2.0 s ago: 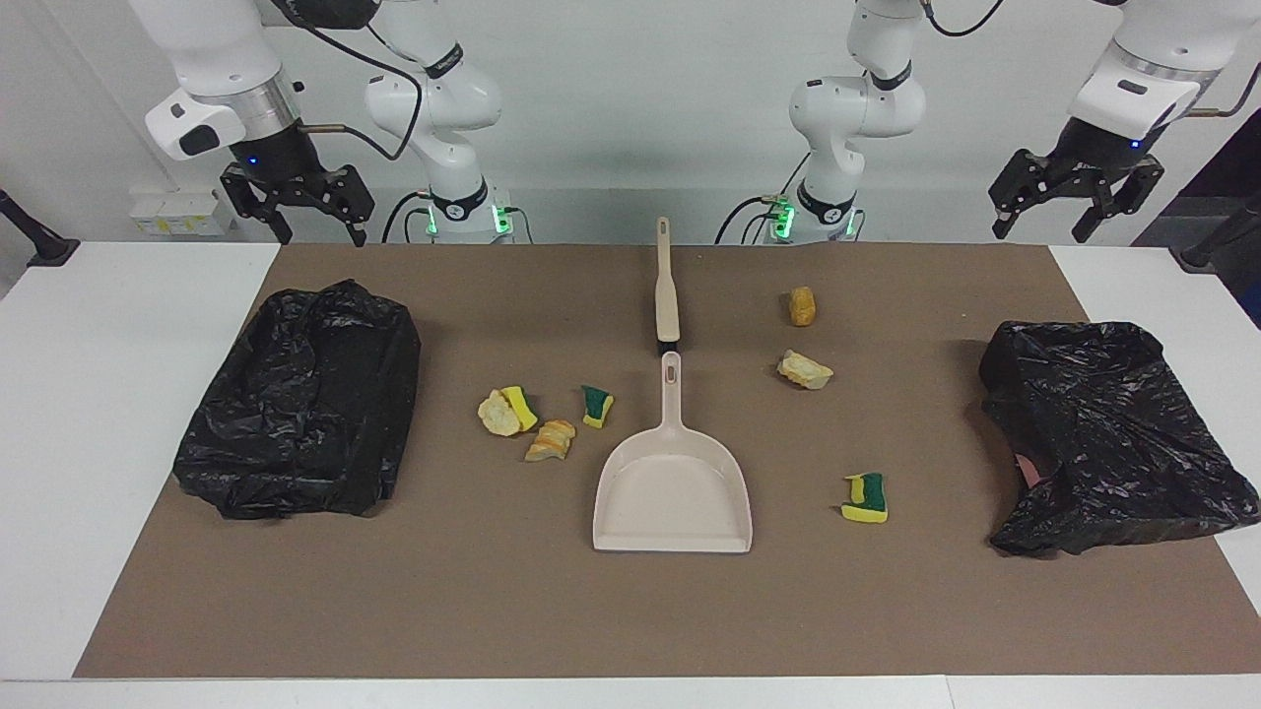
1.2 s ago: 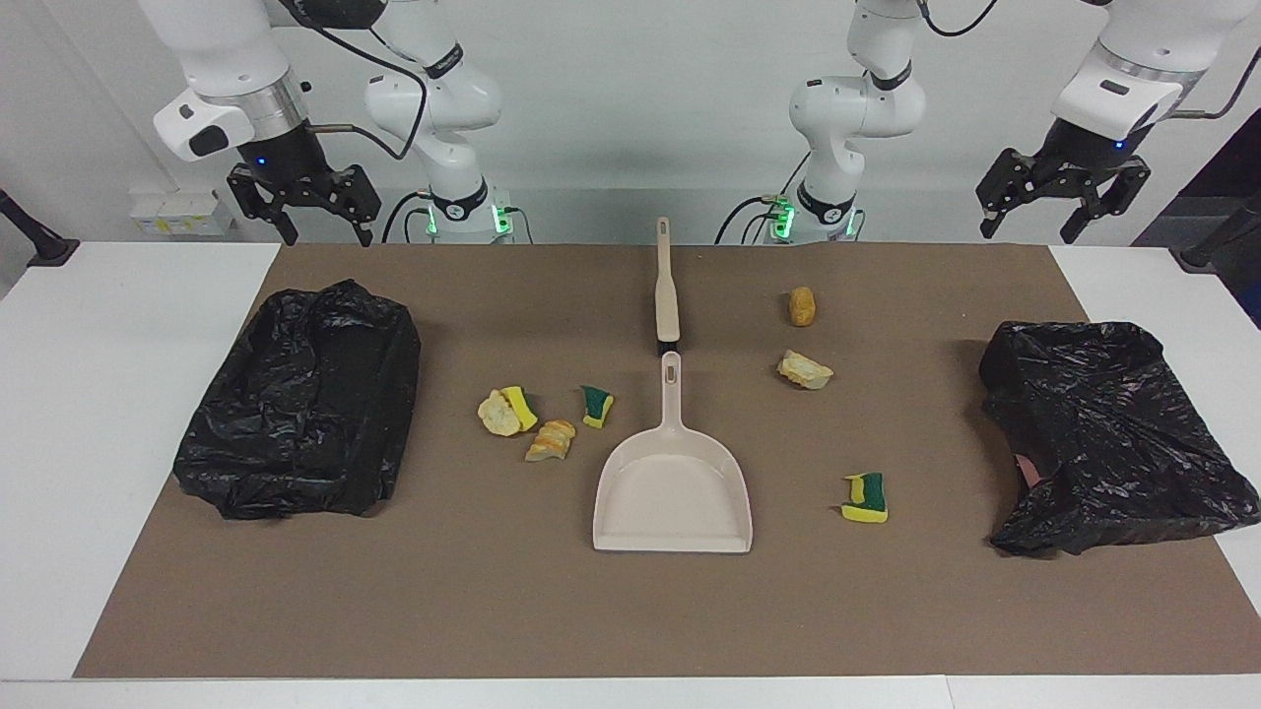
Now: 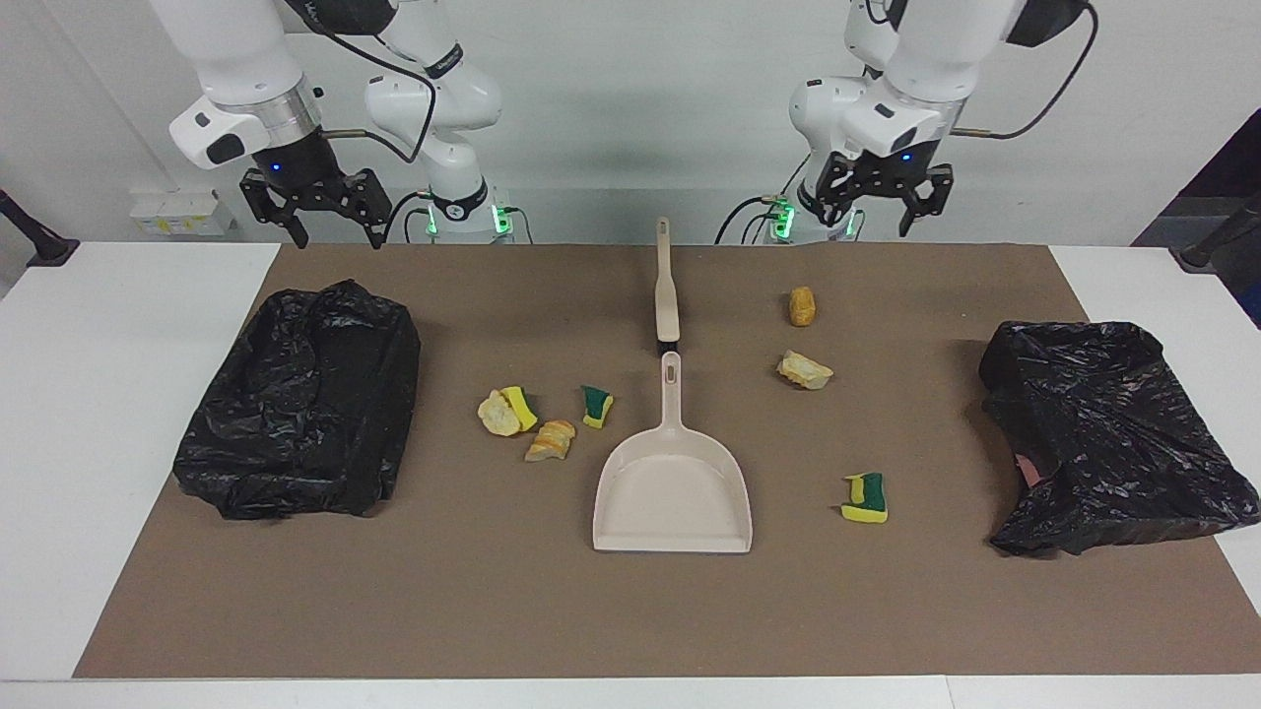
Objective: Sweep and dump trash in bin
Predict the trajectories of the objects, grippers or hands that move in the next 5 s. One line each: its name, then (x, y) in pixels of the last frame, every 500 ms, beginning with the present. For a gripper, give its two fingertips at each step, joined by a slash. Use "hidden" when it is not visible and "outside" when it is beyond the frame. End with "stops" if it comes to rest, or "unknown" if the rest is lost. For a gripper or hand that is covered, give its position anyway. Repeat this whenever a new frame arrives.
beige hand brush: (666, 291) (666, 291) (666, 291) (666, 291) (666, 291) (664, 295) (727, 326) (878, 422) (936, 489) (950, 512) (926, 491)
robot's left gripper: (860, 223)/(928, 230) (731, 248)/(788, 252) (666, 255)/(715, 259) (648, 254)/(693, 258) (657, 257)/(680, 259) (669, 257)/(681, 258) (755, 292)/(769, 294) (856, 349)/(872, 351) (951, 421)/(968, 429) (993, 459)/(1010, 469) (971, 457)/(985, 468)
robot's right gripper: (305, 243)/(374, 244) (308, 245)/(377, 246) (336, 275)/(400, 275) (387, 308)/(448, 306) (401, 316)/(462, 314) (418, 311)/(480, 313) (512, 315)/(571, 324) (612, 377)/(668, 384) (639, 385)/(694, 388) (636, 396)/(690, 398) (654, 402)/(676, 403)

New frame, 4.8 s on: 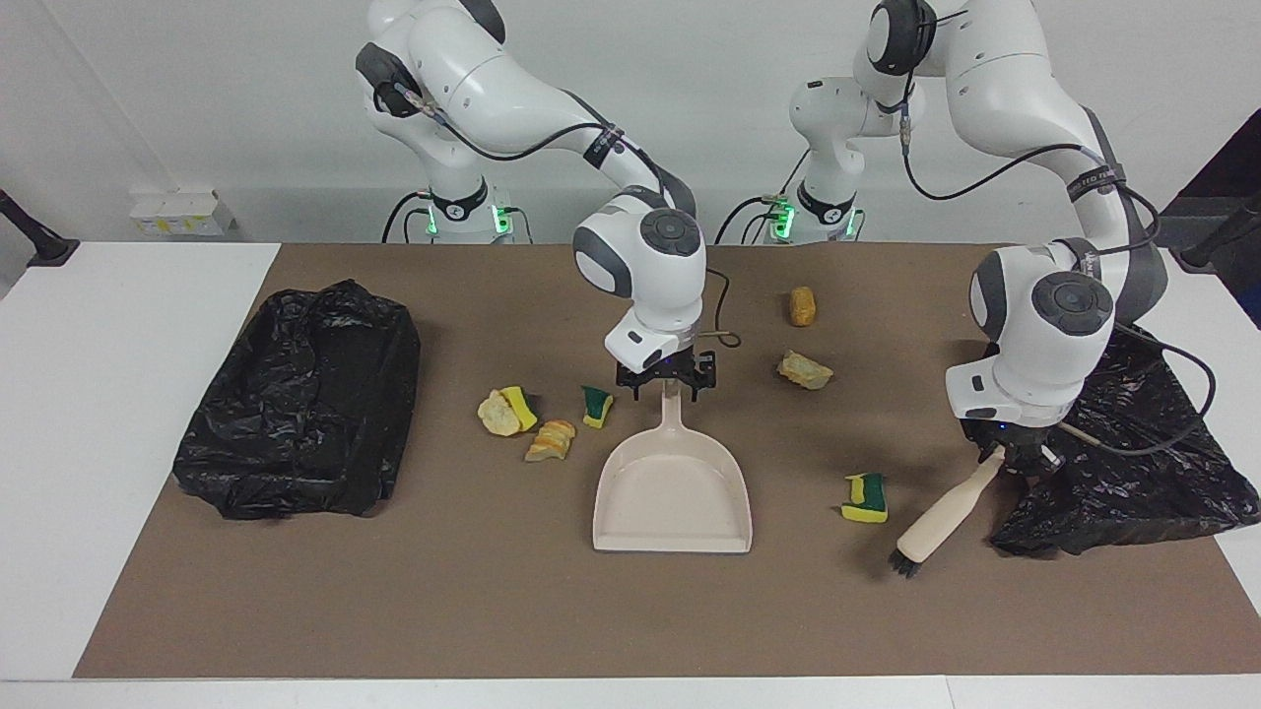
beige hand brush: (946, 512) (889, 452) (840, 397) (864, 383) (888, 373) (865, 360) (780, 339) (784, 310) (811, 298) (842, 279) (803, 302)
beige dustpan: (672, 479) (683, 436) (691, 386) (684, 352) (690, 345) (699, 349) (700, 351) (699, 351) (698, 349) (701, 335) (698, 335)
large green and yellow sponge piece: (865, 498) (826, 445) (795, 393) (793, 382) (794, 384) (794, 384) (742, 381) (714, 379) (714, 377) (719, 362) (716, 364)
pale bread chunk: (804, 368) (804, 368) (807, 361) (810, 354) (810, 354) (808, 354) (743, 339) (715, 331) (717, 330) (713, 315) (715, 317)
golden brown nugget: (802, 305) (802, 305) (802, 305) (802, 305) (802, 305) (802, 305) (802, 305) hidden (802, 305) (800, 306) (778, 314)
robot's left gripper: (984, 460)/(999, 471) (938, 437)/(949, 449) (894, 358)/(904, 369) (887, 328)/(900, 336) (884, 308)/(899, 308) (844, 303)/(857, 303) (763, 289)/(777, 290) (759, 255)/(772, 254) (788, 241)/(800, 236) (797, 243)/(806, 235) (758, 267)/(768, 260)
robot's right gripper: (647, 400)/(684, 401) (659, 389)/(677, 388) (612, 324)/(626, 313) (602, 326)/(607, 311) (626, 328)/(629, 314) stops

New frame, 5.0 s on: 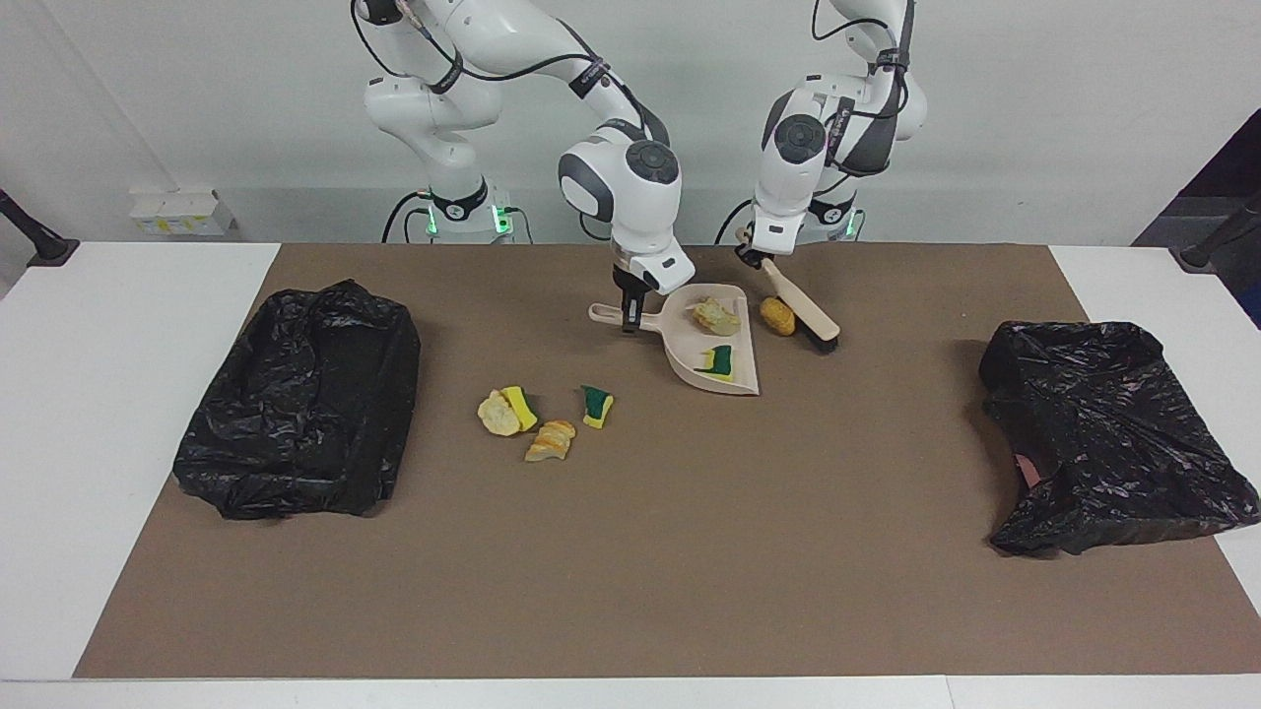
beige hand brush: (800, 303) (757, 314) (737, 317) (750, 317) (733, 306) (705, 291) (684, 280) (671, 274) stops
beige dustpan: (697, 335) (696, 337) (694, 337) (690, 343) (647, 355) (523, 347) (388, 338) (296, 329) (268, 319) (258, 307) (254, 294)
large green and yellow sponge piece: (715, 364) (713, 366) (715, 368) (710, 375) (662, 390) (531, 388) (388, 380) (314, 372) (302, 360) (297, 349) (318, 349)
pale bread chunk: (715, 317) (705, 319) (687, 322) (680, 328) (639, 335) (516, 322) (382, 312) (318, 315) (338, 320) (366, 314) (376, 311)
golden brown nugget: (776, 315) (742, 329) (715, 336) (711, 343) (669, 355) (546, 347) (410, 339) (346, 343) (365, 344) stops
robot's left gripper: (753, 269)/(763, 263) (712, 275)/(724, 271) (711, 266)/(724, 265) (733, 262)/(747, 262) (713, 252)/(726, 252) (693, 243)/(706, 243) (666, 235)/(678, 235) (658, 236)/(678, 236) (653, 248)/(699, 252) (766, 279)/(823, 286) (881, 275)/(950, 281)
robot's right gripper: (627, 332)/(629, 319) (626, 332)/(627, 319) (625, 332)/(626, 319) (615, 339)/(618, 326) (541, 338)/(546, 323) (378, 316)/(387, 300) (215, 306)/(227, 290) (165, 304)/(171, 286) (169, 298)/(172, 279) (160, 279)/(162, 260) (177, 259)/(178, 242)

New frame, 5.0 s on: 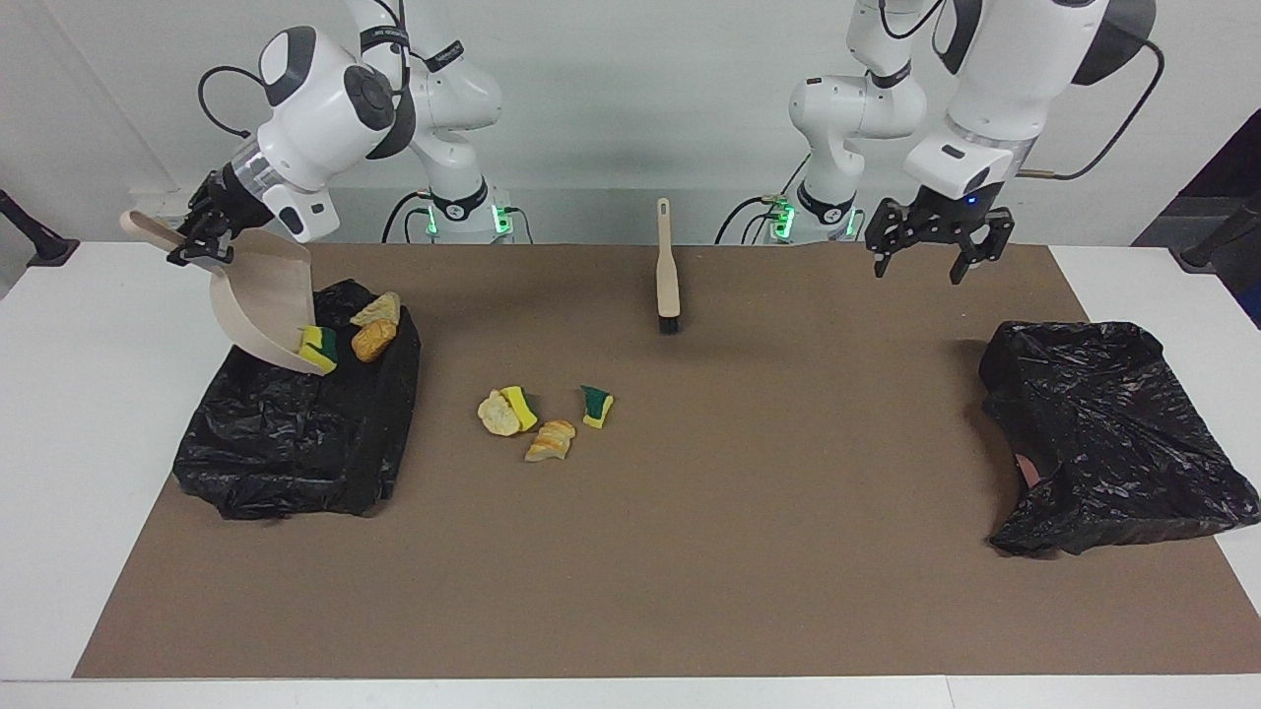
beige dustpan: (252, 295) (276, 274) (305, 258) (392, 273) (525, 346) (637, 410) (676, 447) (697, 483) stops
large green and yellow sponge piece: (317, 349) (335, 359) (345, 364) stops
robot's left gripper: (874, 279)/(943, 285) (939, 235)/(1014, 242) (960, 244)/(1035, 250) (973, 236)/(1048, 240) (972, 235)/(1047, 240) (972, 235)/(1047, 240) (972, 235)/(1047, 240) (972, 235)/(1047, 239) (962, 236)/(1038, 242) (906, 273)/(981, 279) (793, 345)/(857, 351)
robot's right gripper: (174, 260)/(176, 243) (187, 244)/(190, 227) (223, 197)/(234, 185) (373, 213)/(391, 206) (516, 255)/(535, 253) (642, 337)/(661, 337) (682, 401)/(701, 401) (679, 401)/(719, 400) (666, 301)/(723, 299) (646, 227)/(696, 226) (643, 226)/(689, 223)

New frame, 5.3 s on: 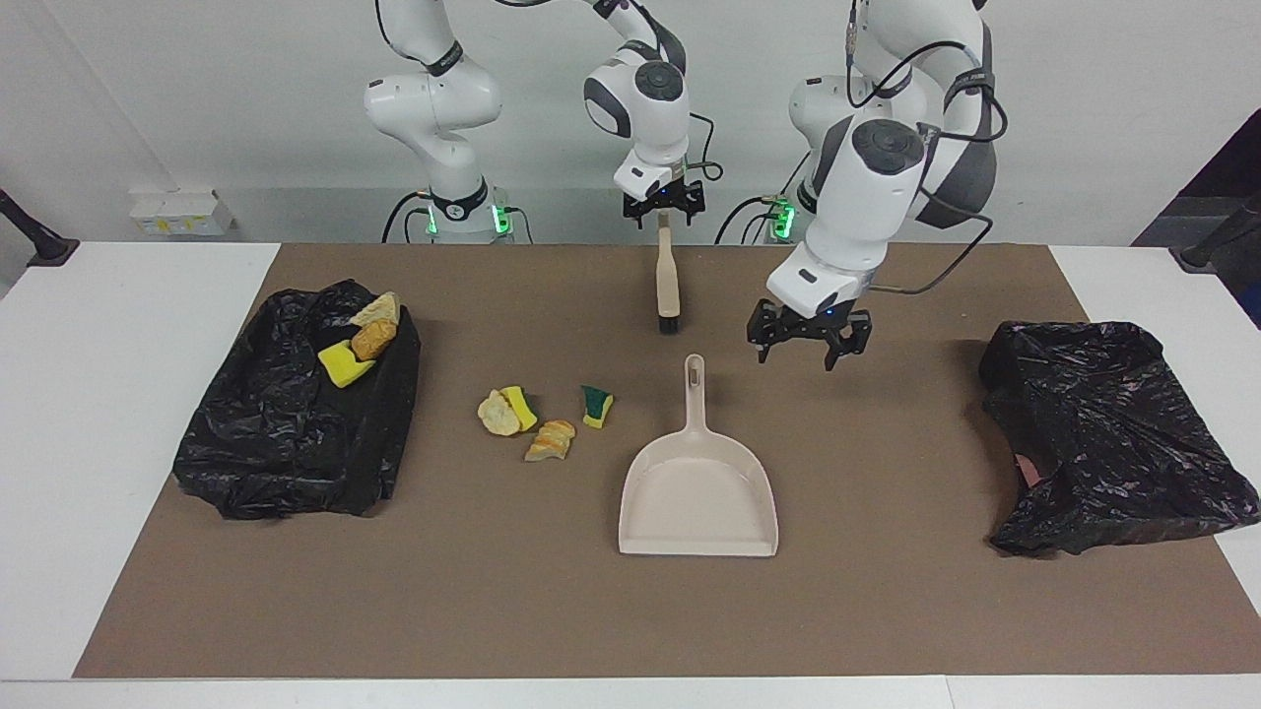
beige hand brush: (668, 272) (668, 272) (668, 272) (647, 270) (568, 289) (487, 360) (465, 401) (498, 403) (570, 383) (641, 360) (617, 306)
beige dustpan: (697, 483) (697, 483) (697, 483) (701, 483) (703, 484) (711, 455) (705, 424) (694, 394) (692, 386) (692, 386) (730, 388)
pale round bread slice: (496, 414) (496, 414) (496, 414) (496, 414) (496, 414) (496, 414) (496, 414) (522, 407) (592, 388) (663, 366) (711, 364)
small yellow sponge piece: (518, 406) (518, 406) (518, 406) (518, 406) (518, 406) (518, 406) (518, 406) (543, 402) (610, 384) (679, 362) (729, 362)
small green and yellow sponge piece: (597, 406) (597, 406) (597, 406) (597, 406) (597, 406) (597, 406) (597, 406) (597, 406) (637, 391) (699, 370) (749, 374)
striped croissant piece: (550, 441) (550, 441) (550, 441) (550, 441) (550, 441) (550, 441) (550, 441) (561, 439) (619, 425) (692, 407) (736, 413)
robot's left gripper: (752, 369)/(812, 375) (690, 396)/(746, 397) (671, 391)/(724, 393) (685, 398)/(714, 398) (708, 397)/(726, 399) (774, 381)/(789, 391) (786, 371)/(794, 385) (772, 338)/(780, 352) (770, 337)/(779, 350) (780, 342)/(787, 355) (816, 359)/(821, 373)
robot's right gripper: (642, 229)/(686, 226) (646, 241)/(686, 237) (658, 243)/(670, 242) (641, 233)/(653, 233) (564, 241)/(577, 241) (452, 314)/(467, 313) (443, 358)/(458, 357) (497, 351)/(511, 349) (583, 332)/(596, 328) (634, 306)/(647, 302) (605, 255)/(620, 254)

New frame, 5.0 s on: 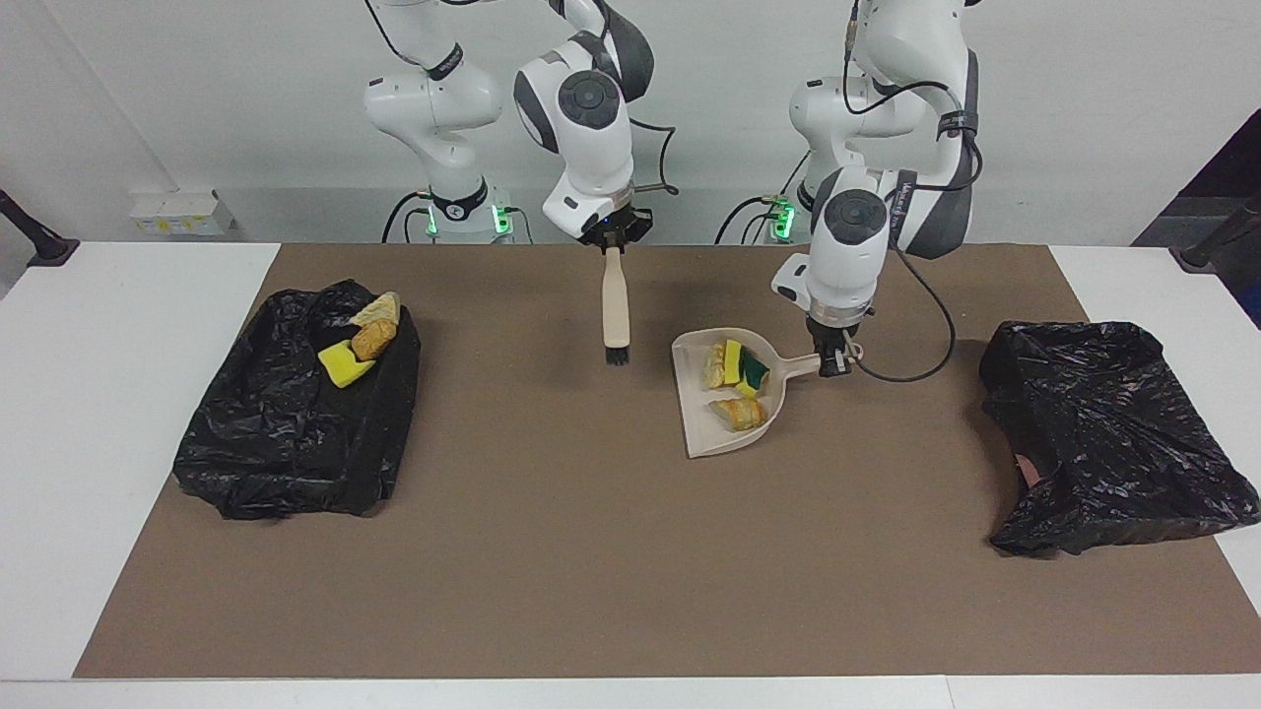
beige hand brush: (615, 301) (660, 288) (665, 299) stops
beige dustpan: (733, 388) (835, 368) (934, 341) (1087, 338) (1139, 351) (1152, 356) (1195, 344) (1204, 329) (1189, 327) (1126, 347) (1038, 382)
pale round bread slice: (715, 364) (809, 343) (906, 316) (1053, 313) (1100, 325) (1084, 338) (1030, 368) (1030, 368) (1030, 368) (1030, 368) hidden
small yellow sponge piece: (733, 362) (833, 341) (932, 315) (1076, 309) (1125, 319) (1128, 330) (1138, 340) (1117, 366) (1071, 403) (1060, 398) hidden
small green and yellow sponge piece: (753, 374) (850, 357) (948, 334) (1101, 326) (1153, 333) (1157, 342) (1170, 348) (1139, 353) (1086, 368) (1086, 368) hidden
striped croissant piece: (739, 414) (837, 394) (939, 370) (1103, 362) (1157, 372) (1150, 384) (1095, 428) (1086, 439) stops
robot's left gripper: (818, 359)/(824, 374) (915, 353)/(921, 368) (1063, 316)/(1073, 331) (1182, 296)/(1198, 310) (1255, 293)/outside outside outside outside outside (1155, 273)/(1177, 286) (979, 328)/(1001, 338)
robot's right gripper: (606, 251)/(620, 250) (648, 245)/(661, 244) (653, 263)/(666, 262) (653, 269)/(669, 268) (638, 280)/(684, 277) (577, 342)/(630, 340) (444, 369)/(505, 367) (313, 314)/(380, 317) (269, 218)/(343, 221) (277, 220)/(350, 222) (278, 223)/(350, 225)

